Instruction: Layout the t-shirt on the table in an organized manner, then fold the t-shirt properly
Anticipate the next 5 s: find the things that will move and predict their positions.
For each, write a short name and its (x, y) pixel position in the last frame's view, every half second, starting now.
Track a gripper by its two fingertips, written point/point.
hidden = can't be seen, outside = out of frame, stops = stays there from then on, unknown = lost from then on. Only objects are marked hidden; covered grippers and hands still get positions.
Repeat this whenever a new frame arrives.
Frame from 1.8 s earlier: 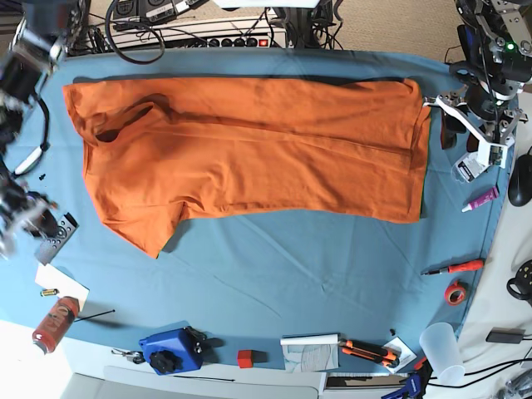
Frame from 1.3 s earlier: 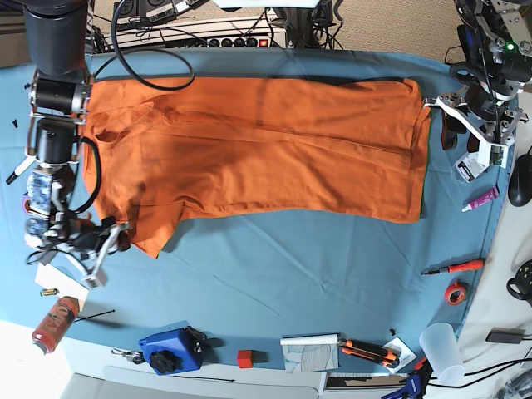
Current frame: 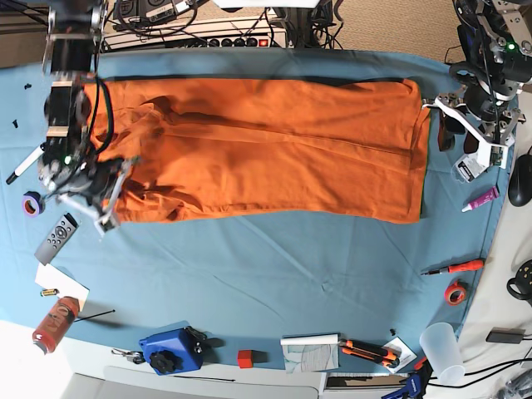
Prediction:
robot's left gripper: (467, 155)/(445, 153) (468, 156)/(445, 154) (468, 155)/(445, 153) (467, 156)/(445, 154) (467, 157)/(445, 155) (469, 163)/(446, 161) (429, 203)/(409, 194) (426, 233)/(409, 225) (406, 216)/(402, 215) (414, 218)/(413, 218) (419, 183)/(417, 182)
robot's right gripper: (118, 187)/(117, 188) (136, 162)/(123, 169) (126, 220)/(112, 225) (124, 211)/(111, 215) (132, 203)/(131, 203) (138, 229)/(137, 230) (142, 209)/(141, 209) (142, 209)/(141, 209) (142, 208)/(141, 208) (129, 220)/(128, 220) (118, 184)/(117, 185)

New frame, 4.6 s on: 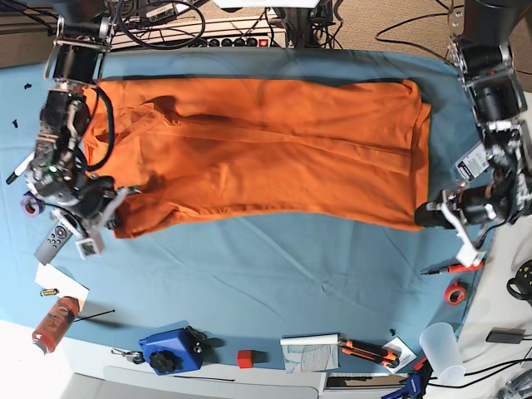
orange t-shirt: (250, 150) (248, 142) (246, 133) (244, 126) (242, 122) (244, 122) (244, 122) (244, 122) (243, 122) (242, 123) (257, 128)
robot's left gripper: (419, 225)/(418, 225) (415, 175)/(414, 174) (429, 167)/(428, 167) (424, 131)/(423, 131) (423, 125)/(422, 125) (425, 121)/(410, 117) (451, 147)/(431, 143) (421, 130)/(400, 128) (415, 124)/(395, 123) (384, 113)/(379, 113) (436, 141)/(433, 141)
robot's right gripper: (123, 216)/(122, 216) (115, 177)/(114, 177) (97, 154)/(97, 154) (104, 130)/(104, 130) (103, 124)/(102, 124) (109, 106)/(99, 107) (103, 111)/(94, 112) (103, 111)/(94, 112) (103, 111)/(94, 112) (103, 111)/(94, 112) (85, 136)/(76, 136)

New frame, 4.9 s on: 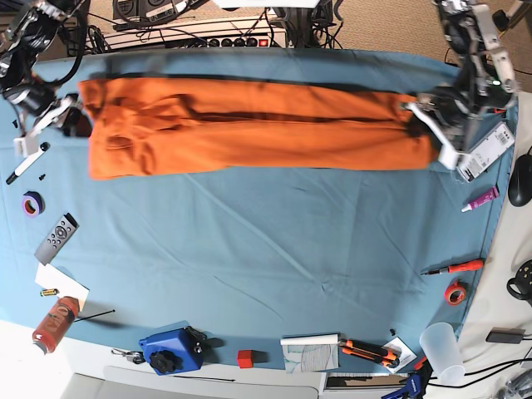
orange t-shirt: (254, 127) (273, 129) (282, 130) (249, 128) (242, 127) stops
robot's left gripper: (415, 137)/(411, 137) (451, 145)/(448, 144) (427, 135)/(424, 133) (344, 134)/(340, 130) (274, 136)/(270, 133) (241, 159)/(224, 140) (289, 152)/(288, 151) (242, 141)/(241, 141) (230, 140)/(229, 139) (300, 139)/(299, 138) (299, 139)/(298, 138)
robot's right gripper: (94, 125)/(85, 126) (78, 151)/(69, 150) (76, 154)/(67, 153) (78, 153)/(69, 153) (78, 153)/(69, 153) (76, 153)/(67, 153) (76, 153)/(67, 153) (76, 153)/(67, 153) (77, 157)/(68, 157) (82, 157)/(74, 158) (100, 145)/(86, 144)

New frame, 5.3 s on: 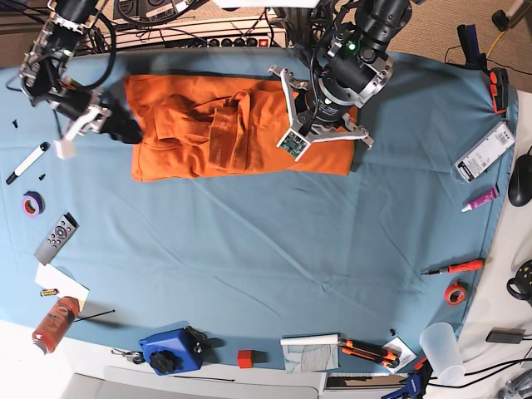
orange t-shirt: (241, 126) (241, 126) (238, 128) (200, 134) (156, 141) (189, 138) (199, 138) (198, 136) (196, 134) (197, 134) (201, 134)
robot's left gripper: (298, 140)/(297, 139) (298, 140)/(297, 140) (298, 140)/(297, 140) (302, 137)/(301, 137) (372, 143)/(372, 143) (391, 146)/(390, 146) (391, 146)/(390, 146) (383, 148)/(383, 148) (390, 150)/(389, 150) (323, 147)/(322, 146) (241, 121)/(240, 120)
robot's right gripper: (141, 132)/(131, 131) (176, 130)/(164, 130) (165, 132)/(164, 132) (81, 155)/(79, 155) (84, 162)/(81, 163) (186, 147)/(183, 149) (210, 144)/(207, 145) (228, 138)/(216, 148) (272, 152)/(261, 164) (182, 167)/(181, 167) (212, 141)/(211, 141)

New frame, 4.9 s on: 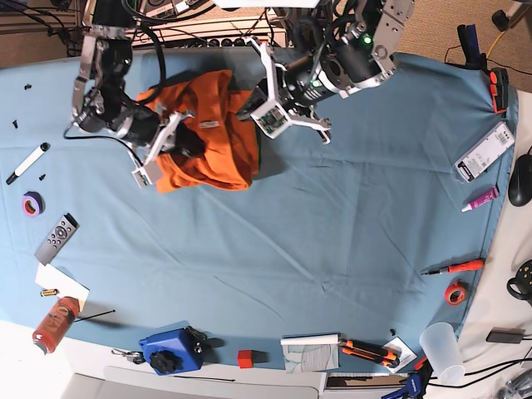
orange t-shirt: (200, 134) (202, 132) (201, 132) (201, 130) (198, 125) (194, 119) (272, 127) (331, 145) (283, 158) (278, 183) (278, 192)
robot's left gripper: (243, 123)/(242, 122) (247, 127)/(246, 126) (262, 156)/(227, 133) (255, 142)/(220, 134) (237, 127)/(218, 124) (234, 115)/(227, 113) (311, 130)/(305, 128) (366, 161)/(361, 157) (303, 201)/(302, 194) (276, 226)/(275, 218) (297, 267)/(288, 252)
robot's right gripper: (204, 141)/(203, 141) (223, 147)/(222, 148) (123, 166)/(123, 166) (105, 162)/(104, 162) (105, 162)/(104, 162) (104, 165)/(103, 165) (103, 168)/(103, 168) stops

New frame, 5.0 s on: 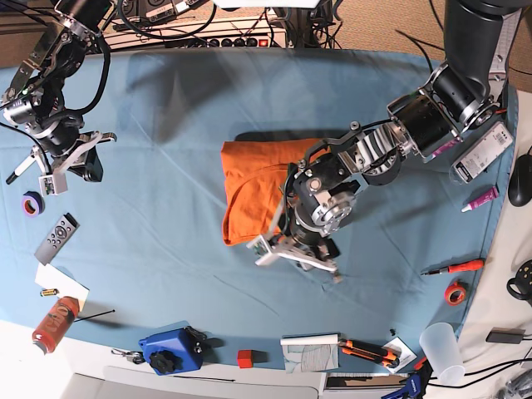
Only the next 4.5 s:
robot's left gripper: (297, 267)/(288, 252) (338, 255)/(338, 255) (409, 226)/(408, 226) (458, 135)/(457, 135) (456, 46)/(456, 46) (443, 7)/(442, 7) outside (397, 2)/(397, 2) (398, 15)/(397, 15) unknown
robot's right gripper: (103, 171)/(103, 171) (103, 171)/(103, 171) (107, 174)/(107, 175) (123, 150)/(123, 150) (141, 94)/(140, 95) (142, 28)/(141, 28) outside outside (193, 12)/(193, 12) unknown

